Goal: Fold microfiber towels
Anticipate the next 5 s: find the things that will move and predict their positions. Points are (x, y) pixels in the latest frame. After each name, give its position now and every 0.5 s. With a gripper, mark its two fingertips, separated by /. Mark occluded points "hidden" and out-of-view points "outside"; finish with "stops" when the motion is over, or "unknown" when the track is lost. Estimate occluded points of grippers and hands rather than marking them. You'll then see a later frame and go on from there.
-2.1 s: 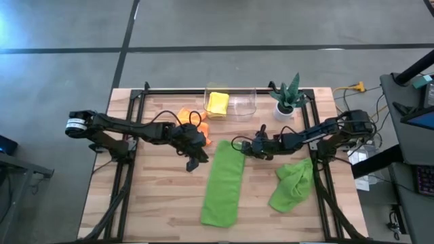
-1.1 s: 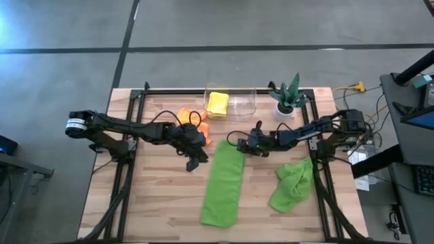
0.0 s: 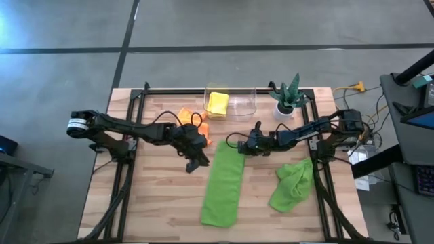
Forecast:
robot's left gripper: (209, 163)/(209, 165) (218, 182)/(219, 184) (218, 180)/(219, 182) (215, 178)/(217, 179) (213, 174)/(215, 175) (214, 168)/(216, 170) (211, 163)/(213, 165) (206, 150)/(209, 152) (204, 151)/(206, 153) stops
robot's right gripper: (242, 151)/(243, 151) (242, 151)/(242, 151) (241, 150)/(241, 150) (239, 147)/(240, 147) (237, 146)/(237, 145) (235, 153)/(235, 153) (233, 155)/(233, 155) (231, 163)/(230, 163) (220, 188)/(220, 188) (224, 200)/(224, 200) (230, 203)/(230, 202)

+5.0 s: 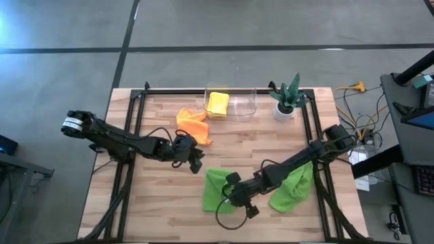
robot's left gripper: (203, 152)/(205, 154) (203, 152)/(205, 154) (203, 152)/(205, 154) (203, 152)/(205, 154) (203, 152)/(205, 154) (203, 153)/(205, 156) (202, 155)/(204, 158) (202, 157)/(203, 160) (202, 157)/(203, 160) (201, 153)/(202, 156) (197, 145)/(198, 148)
robot's right gripper: (230, 203)/(230, 202) (233, 203)/(233, 203) (237, 208)/(235, 205) (236, 214)/(232, 208) (244, 216)/(240, 210) (244, 201)/(245, 197) (244, 183)/(247, 184) (239, 185)/(243, 186) (241, 186)/(241, 186) (233, 185)/(233, 185) (222, 189)/(222, 189)

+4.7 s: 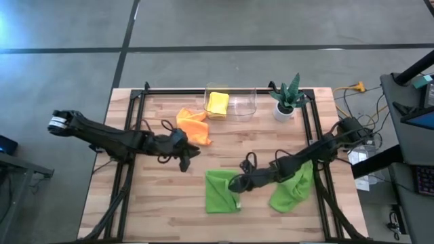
robot's left gripper: (199, 149)/(201, 152) (197, 146)/(198, 148) (197, 146)/(198, 149) (196, 148)/(197, 151) (196, 163)/(197, 166) (206, 187)/(206, 189) (204, 192)/(205, 193) (201, 193)/(202, 194) (200, 193)/(202, 194) (207, 192)/(208, 193) (207, 195)/(208, 197)
robot's right gripper: (228, 187)/(228, 187) (217, 194)/(217, 194) (206, 211)/(206, 211) (209, 213)/(209, 212) (214, 205)/(216, 202) (234, 190)/(237, 189) (236, 191)/(238, 190) (233, 195)/(235, 194) (231, 196)/(233, 194) (230, 191)/(232, 189) (231, 187)/(233, 185)

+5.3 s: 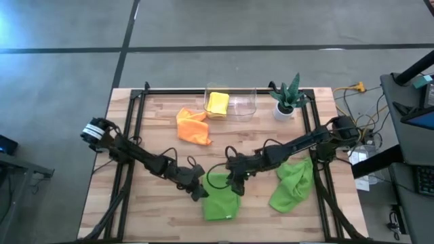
green microfiber towel: (221, 197) (221, 197) (221, 196) (220, 193) (217, 183) (214, 186) (217, 200) (221, 217) (227, 219) (233, 221) (239, 223)
robot's left gripper: (208, 195)/(209, 196) (211, 197)/(212, 198) (201, 204)/(203, 206) (200, 205)/(202, 207) (196, 202)/(198, 203) (189, 189)/(191, 191) (180, 174)/(181, 175) stops
robot's right gripper: (226, 181)/(227, 177) (225, 177)/(223, 169) (220, 179)/(219, 172) (218, 178)/(218, 176) (215, 163)/(215, 163) (214, 170)/(214, 170) (215, 189)/(215, 189) (221, 205)/(221, 205) (230, 217)/(230, 217) (240, 222)/(240, 222) (249, 224)/(248, 223)

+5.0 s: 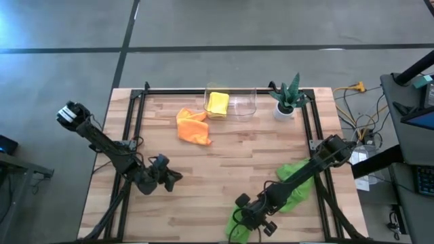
green microfiber towel: (239, 223) (238, 222) (237, 220) (237, 220) (234, 211) (221, 176) (221, 171) (222, 171) (221, 173) stops
robot's left gripper: (181, 175)/(183, 177) (182, 174)/(184, 176) (198, 185)/(198, 187) (213, 207)/(211, 210) (215, 201)/(213, 205) (209, 181)/(208, 184) (212, 170)/(212, 173) (215, 173)/(215, 176) stops
robot's right gripper: (249, 224)/(248, 223) (250, 226)/(246, 221) (238, 220)/(237, 215) (239, 229)/(239, 223) (235, 219)/(235, 214) (223, 178)/(224, 174) (224, 176)/(226, 169) (222, 176)/(224, 170) (221, 181)/(222, 177) (222, 186)/(222, 186) (220, 187)/(220, 187)

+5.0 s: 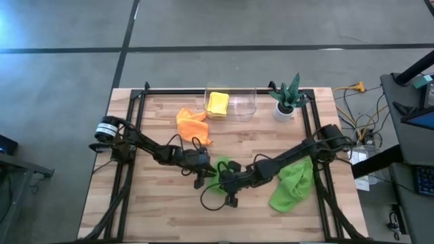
robot's left gripper: (216, 172)/(216, 175) (217, 171)/(217, 174) (217, 171)/(216, 174) (216, 171)/(216, 174) (214, 172)/(214, 175) (213, 177)/(213, 179) (216, 177)/(216, 179) (214, 179)/(214, 181) (210, 178)/(211, 179) (212, 179)/(213, 180) (214, 179)/(215, 180)
robot's right gripper: (220, 187)/(220, 187) (222, 184)/(222, 183) (224, 192)/(224, 192) (224, 189)/(224, 189) (234, 178)/(234, 178) (238, 188)/(240, 188) (234, 181)/(240, 185) (231, 181)/(237, 185) (230, 176)/(236, 181) (229, 172)/(235, 177) (229, 173)/(235, 177)

